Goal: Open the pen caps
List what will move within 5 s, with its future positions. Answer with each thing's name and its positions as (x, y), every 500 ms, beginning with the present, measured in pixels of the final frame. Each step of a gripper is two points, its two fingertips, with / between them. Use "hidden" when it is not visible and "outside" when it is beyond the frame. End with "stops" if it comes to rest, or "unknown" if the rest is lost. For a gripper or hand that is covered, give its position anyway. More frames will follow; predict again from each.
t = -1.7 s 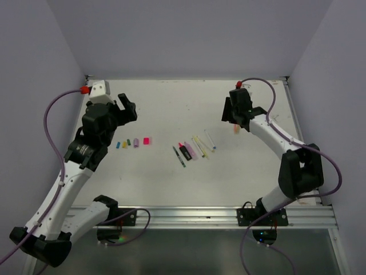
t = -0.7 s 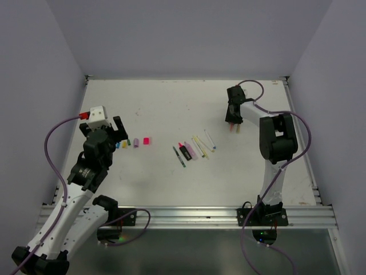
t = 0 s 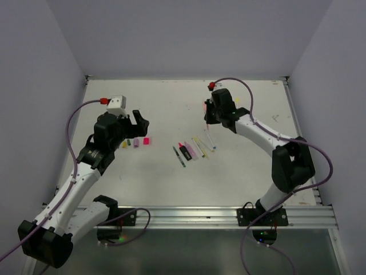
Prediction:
orange highlighter pen: (206, 116) (173, 138) (168, 140) (164, 139) (163, 140) (173, 159) (175, 165) (176, 161) (179, 160) stops
translucent orange pen cap: (204, 105) (166, 126) hidden hidden hidden hidden hidden hidden hidden (157, 142) (157, 142)
robot's left gripper: (130, 122)/(148, 122) (151, 122)/(163, 121) (161, 124)/(164, 123) (162, 122)/(163, 122) (161, 122)/(161, 122) (152, 113)/(153, 112) (141, 88)/(142, 88) (157, 125)/(158, 125) (157, 138)/(159, 138) (155, 140)/(158, 140) (152, 135)/(158, 134)
robot's right gripper: (206, 118)/(206, 118) (174, 140)/(174, 140) (166, 141)/(166, 141) (162, 141)/(165, 138) (160, 139)/(161, 139) (167, 151)/(167, 151) (173, 165)/(173, 165) (173, 161)/(173, 161) (178, 158)/(180, 157) (173, 153)/(180, 151) (199, 126)/(212, 126)

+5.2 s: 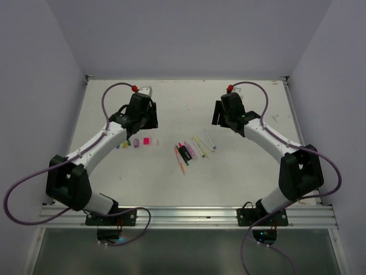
white marker with yellow ends: hidden (237, 107) (236, 108) (221, 111) (204, 117) (181, 129) (176, 133) (174, 133) (171, 135) (173, 135) hidden
bright yellow marker cap: hidden hidden hidden hidden (202, 107) (176, 118) hidden hidden hidden hidden hidden
robot's left gripper: (149, 123)/(157, 123) (119, 124)/(141, 122) (108, 131)/(130, 128) (109, 131)/(131, 128) (134, 131)/(153, 130) (155, 120)/(168, 118) (168, 122)/(175, 120) (170, 119)/(172, 119) (169, 121)/(170, 121) (169, 120)/(170, 120) (136, 71)/(137, 71)
robot's right gripper: (215, 120)/(228, 122) (233, 113)/(243, 115) (233, 107)/(239, 108) (232, 110)/(232, 110) (202, 114)/(202, 114) (179, 130)/(179, 129) (175, 133)/(175, 133) (172, 134)/(173, 134) (168, 134)/(170, 133) (171, 136)/(172, 136) (177, 167)/(177, 167)

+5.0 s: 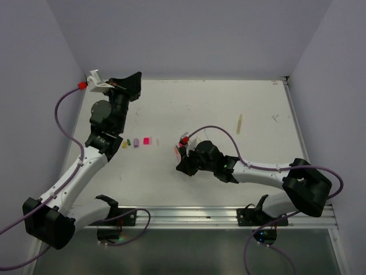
dull yellow highlighter pen: (239, 124) (239, 124) (239, 124) (239, 124) (239, 124) (239, 124) (239, 124) (239, 124) (238, 123) (224, 121) (195, 129)
translucent yellow pen cap: (241, 117) (241, 117) (241, 117) (241, 117) (241, 117) (241, 117) hidden hidden hidden (210, 109) (193, 119)
robot's left gripper: (138, 73)/(139, 72) (146, 101)/(147, 100) (146, 133)/(148, 133) (154, 142)/(156, 142) (163, 137)/(165, 137) (162, 139)/(166, 139) (157, 127)/(165, 126) (127, 118)/(148, 114) (123, 133)/(144, 131) (141, 134)/(160, 134) (159, 127)/(174, 127)
robot's right gripper: (177, 167)/(177, 166) (170, 158)/(170, 158) (174, 160)/(174, 160) (176, 158)/(180, 157) (177, 144)/(190, 142) (203, 141)/(217, 141) (222, 128)/(240, 133) (234, 120)/(246, 124) (236, 124)/(240, 125) (232, 126)/(232, 126) (191, 130)/(191, 130)

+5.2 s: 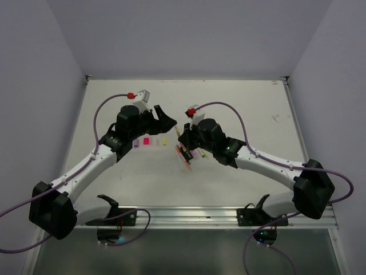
dull yellow highlighter pen: (181, 139) (177, 139) (175, 139) (175, 139) (174, 139) (173, 136) (175, 147) (180, 166) hidden hidden (179, 165)
translucent yellow pen cap: (177, 129) (173, 129) hidden hidden hidden hidden hidden hidden hidden (154, 135) hidden
robot's left gripper: (164, 123)/(176, 122) (170, 124)/(175, 123) (173, 125)/(175, 125) (172, 125)/(173, 125) (172, 125)/(173, 125) (170, 120)/(172, 120) (143, 100)/(144, 99) (125, 80)/(126, 79) (143, 117)/(145, 116) (157, 133)/(158, 133) (169, 137)/(171, 137)
robot's right gripper: (180, 138)/(180, 137) (175, 138)/(175, 138) (172, 139)/(175, 137) (168, 139)/(172, 137) (170, 142)/(171, 141) (169, 140)/(170, 139) (169, 150)/(170, 150) (176, 166)/(177, 166) (174, 167)/(176, 166) (178, 164)/(180, 164) (176, 159)/(191, 156)

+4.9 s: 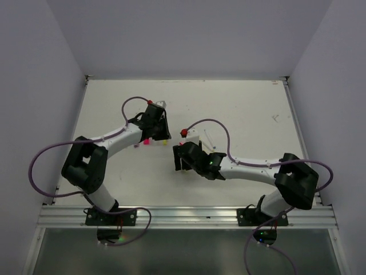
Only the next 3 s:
robot's left gripper: (168, 138)/(170, 137) (169, 140)/(171, 140) (167, 140)/(171, 139) (163, 122)/(168, 121) (90, 111)/(113, 103) (49, 141)/(73, 128) (48, 145)/(72, 131)
robot's right gripper: (176, 160)/(189, 157) (191, 156)/(208, 153) (195, 155)/(211, 153) (203, 148)/(224, 145) (246, 128)/(271, 129) (272, 133)/(298, 135) (272, 135)/(298, 137)

